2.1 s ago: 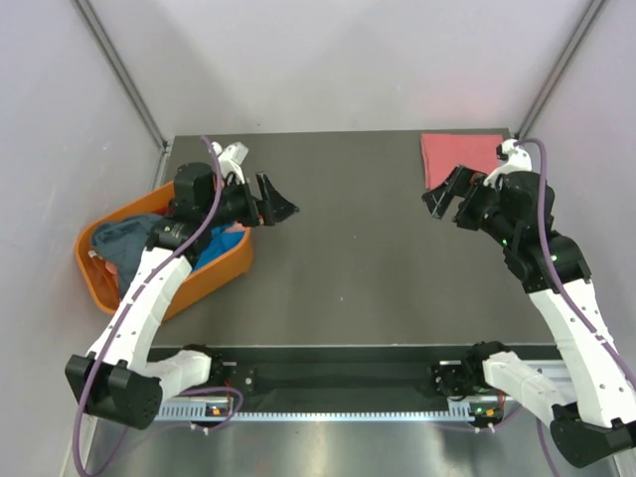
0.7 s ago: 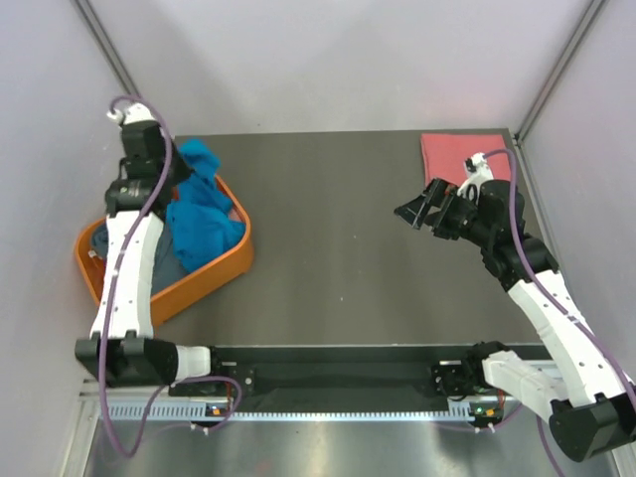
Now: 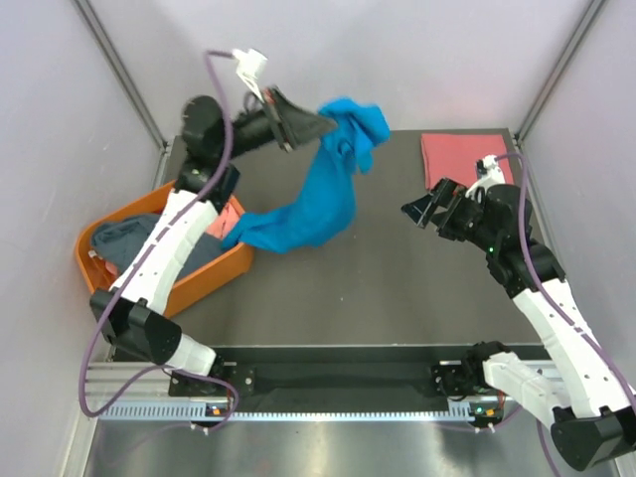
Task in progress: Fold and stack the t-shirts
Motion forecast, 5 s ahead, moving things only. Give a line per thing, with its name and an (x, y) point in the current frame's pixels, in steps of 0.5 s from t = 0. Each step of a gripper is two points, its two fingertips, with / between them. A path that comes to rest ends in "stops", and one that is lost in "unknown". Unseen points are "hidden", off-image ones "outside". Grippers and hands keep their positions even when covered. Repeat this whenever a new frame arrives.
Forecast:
blue t-shirt: (318, 194) (338, 269) (338, 269) (348, 268) (356, 268) (363, 262) (387, 232) (374, 241) (359, 236) (367, 267) (374, 269)
robot's left gripper: (335, 121)/(335, 121) (321, 233)/(333, 232) (289, 242)/(303, 243) (291, 278)/(306, 281) (301, 293)/(318, 299) (321, 241)/(321, 241) (275, 193)/(275, 193) (256, 168)/(256, 168) (219, 145)/(219, 145) (304, 177)/(304, 177) (288, 206)/(301, 209)
robot's right gripper: (404, 207)/(430, 216) (398, 233)/(425, 245) (389, 263)/(409, 273) (410, 266)/(410, 266) (429, 257)/(429, 257) (436, 242)/(436, 242) (484, 215)/(484, 215) (498, 218)/(498, 218) (512, 220)/(512, 220) (465, 243)/(466, 244) (459, 230)/(469, 235)

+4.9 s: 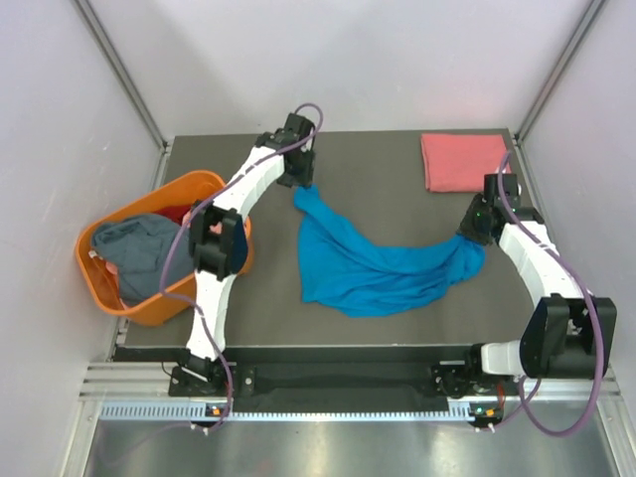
blue t-shirt: (374, 269) (374, 269) (374, 269) (375, 270) (380, 272) (381, 264) (374, 258) (375, 258) (364, 261) stops
robot's left gripper: (293, 188)/(307, 189) (297, 284)/(308, 287) (302, 298)/(312, 303) (307, 298)/(307, 298) (307, 242)/(307, 242) (296, 201)/(296, 201) (280, 190)/(280, 190) (280, 192)/(280, 192) (273, 218)/(273, 218) (273, 220)/(273, 220) (280, 208)/(280, 208)
robot's right gripper: (460, 232)/(467, 236) (454, 235)/(468, 242) (450, 238)/(464, 246) (446, 240)/(461, 248) (450, 259)/(463, 269) (459, 275)/(471, 286) (454, 270)/(454, 270) (472, 253)/(472, 253) (444, 251)/(445, 252) (451, 263)/(456, 266) (449, 270)/(456, 275)

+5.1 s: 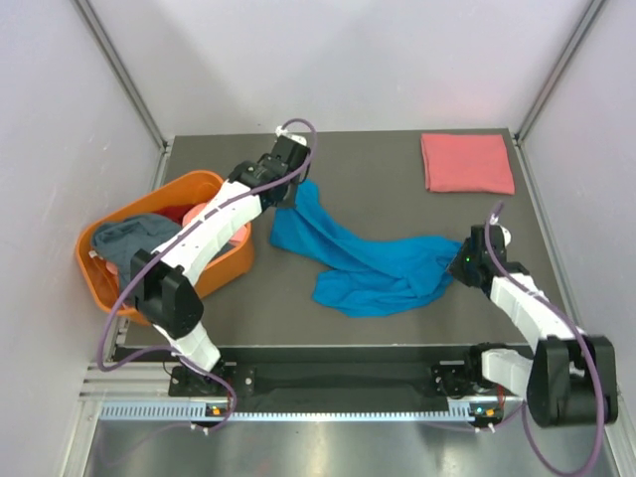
blue t-shirt: (360, 260) (368, 249) (371, 249) (371, 249) (371, 249) (371, 249) (371, 249) (378, 228) (387, 205) (395, 193) (407, 248)
robot's left gripper: (280, 200)/(280, 200) (271, 171)/(271, 171) (279, 179)/(279, 179) (283, 184)/(283, 184) (286, 185)/(286, 185) (287, 189)/(287, 189) (287, 189)/(287, 189) (287, 188)/(287, 188) (278, 109)/(278, 109) (243, 106)/(243, 106) (269, 131)/(269, 131)
robot's right gripper: (449, 268)/(454, 271) (465, 231)/(465, 231) (477, 241)/(478, 242) (472, 245)/(480, 251) (459, 262)/(469, 271) (465, 256)/(473, 263) (469, 255)/(475, 260) (478, 257)/(478, 257) (554, 100)/(554, 100) (599, 125)/(599, 125) (593, 142)/(593, 142)

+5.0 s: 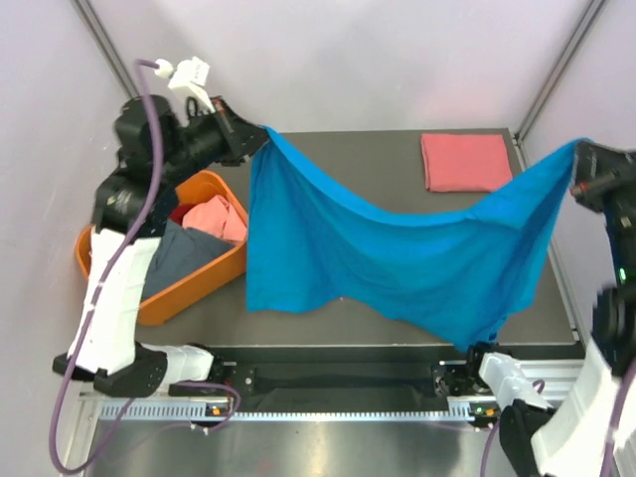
blue t-shirt: (407, 252) (411, 163) (442, 154) (409, 192) (398, 203) (416, 240) (409, 190) (447, 101) (448, 154) (424, 134) (423, 101)
robot's left gripper: (273, 132)/(273, 132) (299, 96)/(299, 96) (279, 94)/(279, 94) (274, 193)/(274, 193) (227, 86)/(227, 86) (237, 91)/(237, 91) (290, 114)/(290, 114) (268, 63)/(268, 63) (282, 160)/(282, 160) (270, 75)/(270, 75) (274, 16)/(274, 16)
robot's right gripper: (586, 138)/(586, 138) (538, 30)/(538, 30) (624, 11)/(624, 11) (528, 180)/(528, 180) (633, 123)/(633, 123) (634, 127)/(634, 127) (538, 49)/(538, 49) outside (566, 73)/(566, 73) outside outside

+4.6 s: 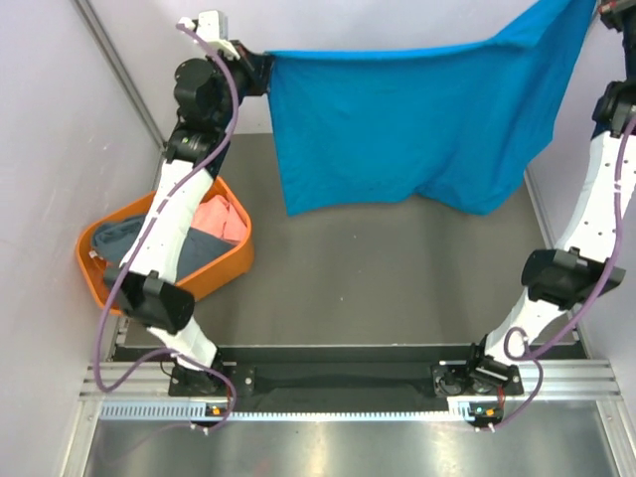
blue t-shirt: (423, 118) (423, 95) (422, 86) (414, 173) (406, 186) (407, 245) (416, 264) (424, 159) (402, 177) (383, 196) (391, 220)
robot's left gripper: (271, 55)/(271, 55) (271, 5)/(271, 5) (282, 33)/(282, 33) (282, 154)/(282, 154) (267, 150)/(267, 150) (197, 140)/(197, 140) (225, 125)/(225, 125) (276, 79)/(276, 79) (265, 114)/(265, 114) (277, 233)/(277, 233) (292, 284)/(292, 284)
robot's right gripper: outside outside outside (553, 144)/(553, 144) (562, 157)/(562, 157) outside outside outside outside (539, 221)/(539, 221) (557, 264)/(557, 264)

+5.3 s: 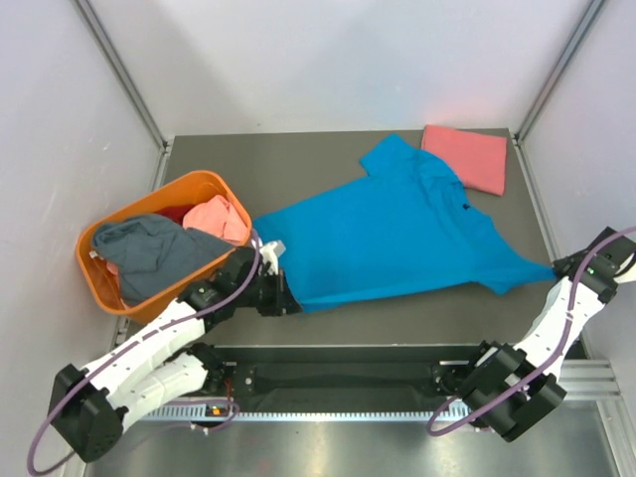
blue t-shirt: (396, 233) (397, 241) (397, 247) (396, 243) (394, 243) (394, 243) (396, 243) (395, 237) (394, 242) (393, 248) (392, 246)
robot's left gripper: (302, 310)/(302, 310) (308, 325)/(308, 325) (308, 332)/(308, 332) (314, 319)/(314, 319) (310, 301)/(310, 301) (307, 300)/(307, 300) (302, 303)/(302, 303) (304, 293)/(304, 293) (305, 328)/(305, 328) (311, 343)/(311, 343) (306, 338)/(306, 338)
robot's right gripper: (565, 274)/(565, 274) (582, 287)/(582, 287) (555, 284)/(555, 284) (536, 243)/(536, 243) (483, 239)/(483, 239) (489, 235)/(489, 235) (521, 273)/(521, 273) (559, 246)/(559, 246) (567, 251)/(567, 251) (561, 248)/(561, 248) (531, 224)/(531, 224)

